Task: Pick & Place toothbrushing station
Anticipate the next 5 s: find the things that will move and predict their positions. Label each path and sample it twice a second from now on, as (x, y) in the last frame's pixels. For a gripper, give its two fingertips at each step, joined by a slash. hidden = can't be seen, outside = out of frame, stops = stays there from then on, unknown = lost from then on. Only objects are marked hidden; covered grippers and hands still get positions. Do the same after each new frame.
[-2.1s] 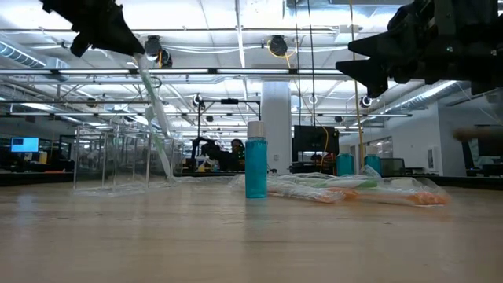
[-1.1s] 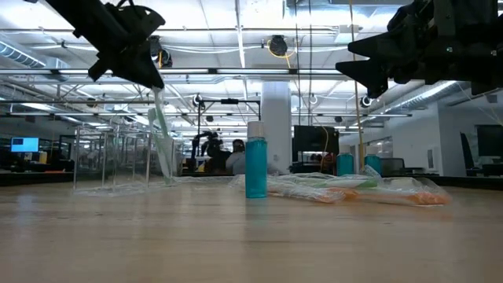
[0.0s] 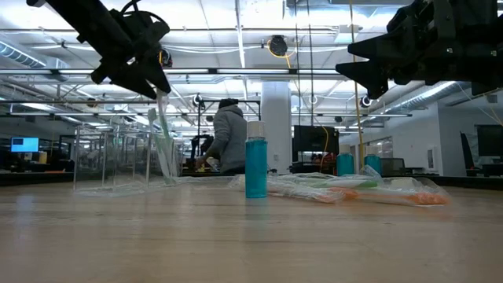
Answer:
robot's left gripper: (158, 97)/(171, 91) (154, 81)/(168, 78) (156, 75)/(171, 72) (158, 90)/(169, 89) (158, 99)/(171, 101) (156, 101)/(169, 104) (155, 82)/(167, 81) (165, 57)/(173, 46) (171, 44)/(177, 31) (169, 65)/(177, 56) (170, 70)/(178, 62)
robot's right gripper: (347, 51)/(337, 69) (347, 51)/(337, 69) (347, 52)/(337, 70) (347, 52)/(337, 70) (347, 52)/(337, 70) (347, 52)/(337, 70) (347, 57)/(337, 73) (344, 108)/(340, 117) (346, 114)/(332, 124) (416, 171)/(397, 180) (417, 186)/(400, 190)

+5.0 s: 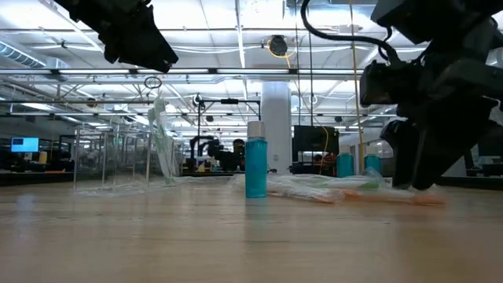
wrapped green toothbrush: (344, 184) (344, 184) (344, 184) (344, 184) (344, 184) (345, 184) (346, 177) (340, 142) (323, 108) (313, 87) (319, 60)
robot's right gripper: (417, 186)/(400, 190) (392, 172)/(383, 173) (396, 197)/(387, 191) (403, 205)/(395, 199) (394, 202)/(390, 198) (393, 199)/(391, 198) (389, 184)/(388, 184) (378, 147)/(378, 147) (360, 120)/(359, 120) (329, 90)/(329, 91) (342, 74)/(341, 75)

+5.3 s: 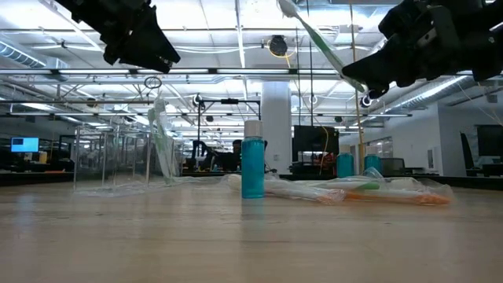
wrapped green toothbrush: (322, 44) (329, 37) (330, 36) (322, 46) stops
robot's left gripper: (171, 70)/(180, 61) (213, 31)/(214, 12) (242, 21)/(244, 1) (255, 12)/outside outside outside (292, 9)/outside (292, 8)/outside (291, 10)/outside (287, 6)/outside (286, 10)/outside

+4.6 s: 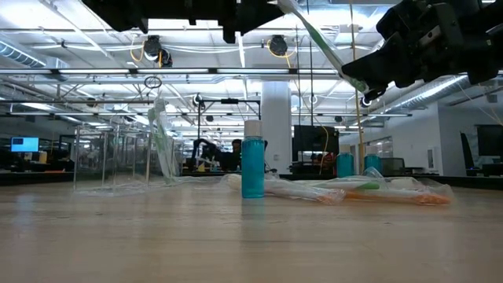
wrapped green toothbrush: (322, 42) (322, 42) (323, 43) (323, 43) (323, 43) (322, 44) (320, 44) (295, 39) (233, 48) (177, 77) (159, 96)
robot's left gripper: (286, 9)/outside (286, 10)/outside (288, 5)/outside (288, 5)/outside (288, 5)/outside (289, 3)/outside (289, 1)/outside outside outside (155, 36)/(156, 34) (145, 50)/(146, 50)
robot's right gripper: (342, 72)/(341, 73) (342, 71)/(341, 72) (342, 72)/(341, 74) (342, 72)/(341, 74) (342, 72)/(341, 74) (342, 72)/(341, 74) (343, 71)/(340, 76) (356, 51)/(343, 71) (362, 55)/(348, 75) stops

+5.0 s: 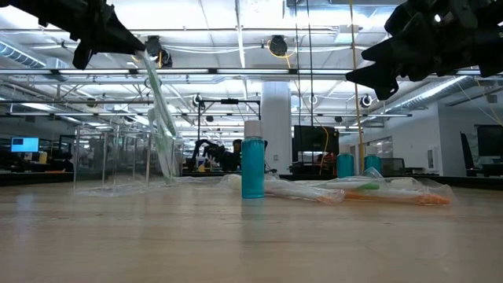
wrapped green toothbrush: (159, 96) (153, 96) (147, 108) (144, 127) (156, 134) (157, 135) (155, 134) (145, 134) stops
robot's left gripper: (145, 50)/(146, 50) (140, 47)/(140, 46) (134, 67)/(134, 66) (142, 81)/(142, 80) (151, 89)/(151, 88) (149, 92)/(153, 88) (147, 93)/(156, 85) (146, 79)/(157, 67) (156, 64)/(164, 51) (169, 27)/(169, 12) (175, 46)/(176, 31)
robot's right gripper: (362, 57)/(348, 76) (362, 58)/(349, 77) (362, 58)/(349, 78) (362, 58)/(349, 78) (362, 58)/(349, 78) (362, 58)/(349, 78) (362, 58)/(349, 78) (362, 58)/(349, 78) (362, 58)/(349, 78) (351, 72)/(338, 90) (337, 161)/(330, 158)

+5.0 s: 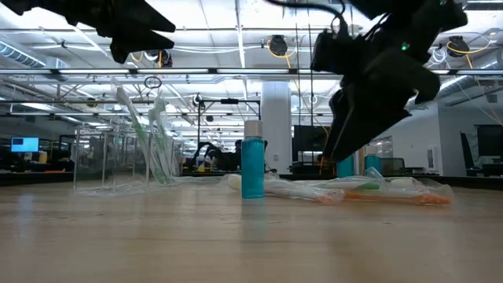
wrapped green toothbrush: (338, 186) (340, 187) (342, 186) (342, 186) (338, 186) (334, 185) (332, 183) (330, 182) (327, 158) (321, 133) (301, 80)
robot's right gripper: (337, 161)/(330, 158) (345, 178)/(338, 175) (370, 189)/(364, 180) (339, 176)/(337, 171) (350, 194)/(348, 186) (353, 196)/(351, 191) (349, 185)/(349, 183) (347, 180)/(346, 179) (340, 154)/(340, 154) (340, 130)/(340, 130) (320, 78)/(320, 78)

